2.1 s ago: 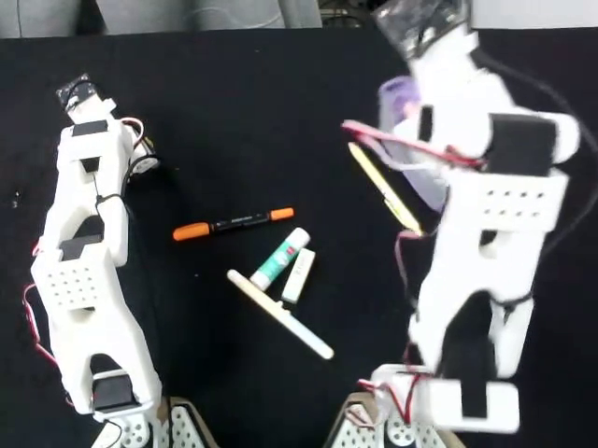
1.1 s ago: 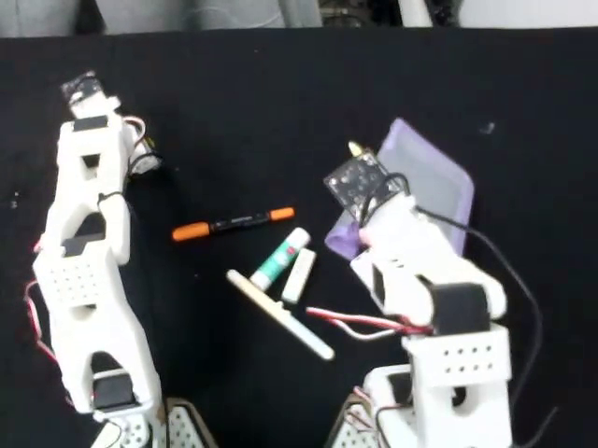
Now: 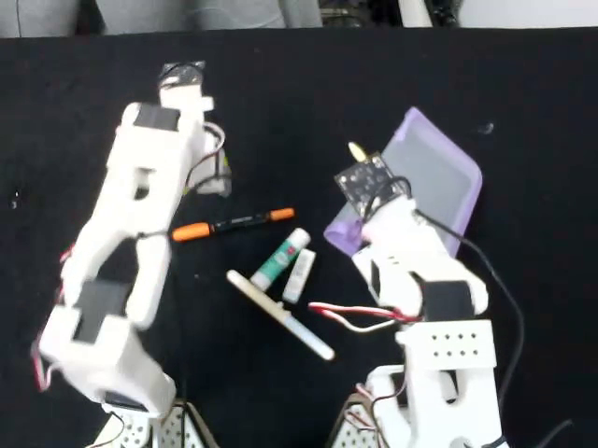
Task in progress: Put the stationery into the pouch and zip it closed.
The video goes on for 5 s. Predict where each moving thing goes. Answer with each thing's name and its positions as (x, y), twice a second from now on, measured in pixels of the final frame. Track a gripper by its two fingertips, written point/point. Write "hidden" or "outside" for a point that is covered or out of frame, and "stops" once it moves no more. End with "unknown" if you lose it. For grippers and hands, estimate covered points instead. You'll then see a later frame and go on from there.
left gripper: (193, 189)/(224, 168) (220, 207)/(251, 200) (262, 227)/(292, 231) (299, 242)/(328, 256) (310, 235)/(337, 251) (305, 224)/(328, 238) (311, 227)/(334, 241) (316, 228)/(340, 244) (315, 229)/(340, 246) (319, 228)/(342, 244) (323, 225)/(345, 241)

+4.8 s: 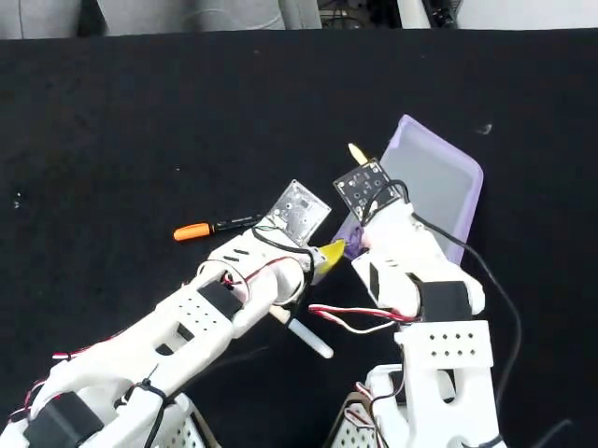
purple mesh zipper pouch: (412, 202) (413, 202) (420, 194) (423, 191) (422, 192) (404, 180) (391, 169) (372, 154) (352, 138) (346, 135) (343, 133)
left gripper: (322, 225)/(345, 240) (323, 226)/(345, 243) (335, 216)/(354, 231) (346, 210)/(357, 217) (337, 201)/(343, 204) (323, 192)/(328, 195) (310, 183)/(315, 186) (292, 175)/(297, 178) (276, 172)/(281, 174) (271, 169)/(275, 172) (267, 166)/(272, 169)
right gripper: (363, 237)/(369, 231) (363, 237)/(369, 231) (364, 237)/(371, 231) (367, 238)/(375, 232) (373, 243)/(394, 231) (397, 243)/(430, 227) (379, 239)/(417, 224) (353, 237)/(391, 222) (325, 238)/(363, 221) (309, 227)/(346, 209) (294, 217)/(330, 199)

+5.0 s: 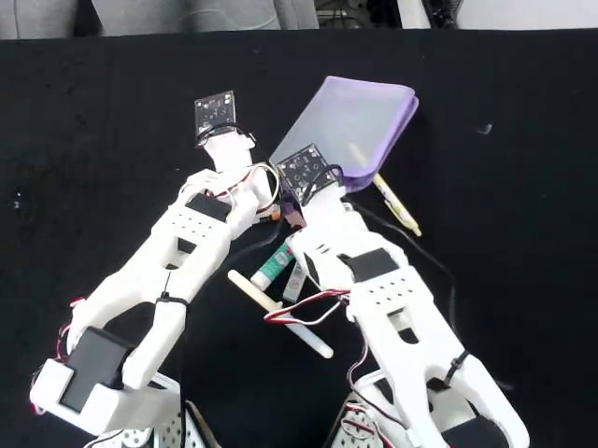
purple mesh zipper pouch: (343, 133) (337, 131) (337, 131) (341, 131) (334, 129) (337, 130) (345, 130) (357, 132) (364, 133) (373, 133) (360, 144)
left gripper: (267, 166)/(272, 169) (262, 162)/(266, 165) (262, 162)/(266, 165) (267, 166)/(272, 169) (261, 162)/(265, 165) (267, 164)/(271, 167) (285, 167)/(291, 169) (310, 174)/(318, 177) (313, 173)/(320, 175) (310, 156)/(317, 158) (298, 162)/(305, 164)
right gripper: (294, 217)/(330, 199) (291, 234)/(325, 215) (297, 241)/(323, 226) (323, 229)/(331, 224) (353, 221)/(361, 217) (377, 213)/(385, 210) (386, 211)/(394, 209) (385, 210)/(392, 208) (389, 209)/(396, 208) (404, 209)/(412, 207) (441, 211)/(455, 210)

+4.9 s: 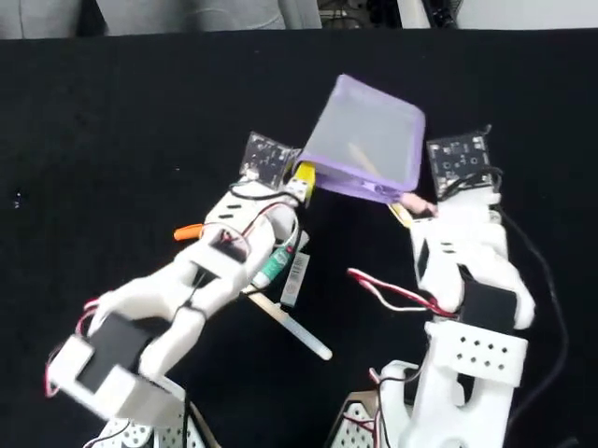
purple mesh zipper pouch: (363, 141) (349, 159) (346, 155) (344, 150) (336, 144) (330, 141) (330, 139) (328, 138) (312, 133) (271, 115) (226, 113)
left gripper: (302, 161)/(308, 162) (285, 167)/(292, 169) (281, 161)/(288, 163) (282, 151)/(288, 153) (276, 143)/(283, 145) (269, 140)/(276, 142) (272, 142)/(279, 143) (270, 141)/(276, 143) (258, 122)/(264, 124) (215, 101)/(222, 104) (164, 99)/(172, 101)
right gripper: (433, 210)/(441, 209) (474, 213)/(511, 215) (468, 209)/(508, 212) (438, 211)/(478, 210) (402, 215)/(439, 209) (384, 214)/(406, 208) (423, 198)/(433, 197) (433, 199)/(443, 199) (435, 192)/(463, 191) (420, 186)/(457, 182) (387, 181)/(423, 175)

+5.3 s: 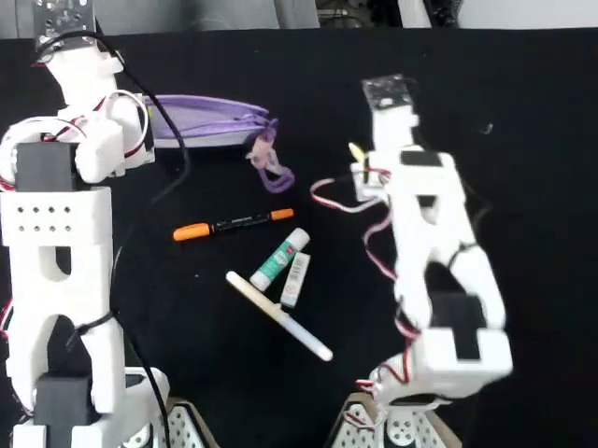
purple mesh zipper pouch: (204, 121) (196, 127) (203, 132) (218, 142) (230, 150) (229, 147) (232, 144) (261, 143) (291, 142) (298, 141) (298, 140)
yellow pen: (385, 189) (385, 189) (382, 189) (391, 147) (397, 99) (358, 73) (323, 63) (328, 79) (333, 94) (320, 94) (311, 95)
left gripper: (138, 104)/(146, 105) (131, 106)/(138, 108) (138, 115)/(145, 116) (154, 119)/(162, 121) (168, 119)/(176, 121) (168, 115)/(176, 117) (171, 110)/(178, 112) (205, 113)/(212, 115) (238, 116)/(246, 118) (247, 117)/(254, 119) (248, 117)/(255, 119)
right gripper: (365, 178)/(400, 172) (361, 175)/(391, 169) (369, 173)/(382, 170) (381, 126)/(391, 123) (384, 64)/(396, 62) (344, 41)/(358, 40) (313, 41)/(335, 40) (320, 62)/(345, 60) (327, 83)/(354, 79) (313, 82)/(336, 78) (298, 77)/(320, 71)

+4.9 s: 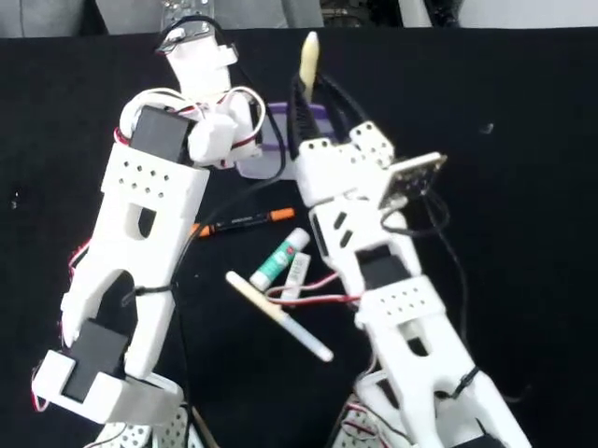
purple mesh zipper pouch: (298, 140) (298, 141) (230, 115) (163, 89) (87, 108) (45, 123) (45, 123) (49, 122) (85, 119) (172, 119) (221, 126)
yellow pen: (306, 91) (328, 115) hidden hidden hidden (36, 157) (36, 157) (40, 156) (75, 153) (174, 144) (224, 147)
orange and black marker: (234, 224) (234, 224) (234, 224) (234, 224) (234, 224) (234, 224) (234, 222) (237, 214) (258, 194) (306, 121) (335, 77)
left gripper: (249, 118)/(256, 119) (246, 117)/(253, 119) (172, 100)/(179, 101) (98, 83)/(105, 84) (30, 99)/(35, 98) (0, 114)/(0, 111) (0, 114)/(0, 111) (2, 113)/(4, 110) (28, 108)/(35, 106) (110, 105)/(117, 105) (157, 105)/(164, 106)
right gripper: (298, 77)/(317, 73) (299, 77)/(335, 65) (331, 56)/(379, 47) (363, 35)/(423, 29) (289, 115)/(334, 91) (235, 213)/(257, 185) (235, 232)/(243, 210) (236, 218)/(239, 209) (250, 194)/(255, 186) (292, 112)/(301, 104) (323, 65)/(335, 60)

